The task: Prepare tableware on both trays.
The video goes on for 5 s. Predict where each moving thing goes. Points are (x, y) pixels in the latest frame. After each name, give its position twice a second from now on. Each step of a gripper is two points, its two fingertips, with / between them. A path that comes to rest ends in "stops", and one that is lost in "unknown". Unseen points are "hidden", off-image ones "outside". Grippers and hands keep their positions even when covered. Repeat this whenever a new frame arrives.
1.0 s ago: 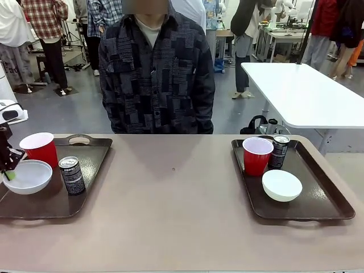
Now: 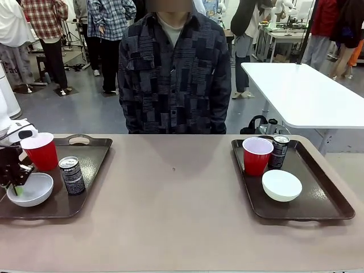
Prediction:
robot's left gripper: (28, 194)/(3, 193) (26, 192)/(5, 192) (22, 173)/outside (1, 172)/outside (1, 174)/outside (1, 174)/outside outside outside outside outside outside

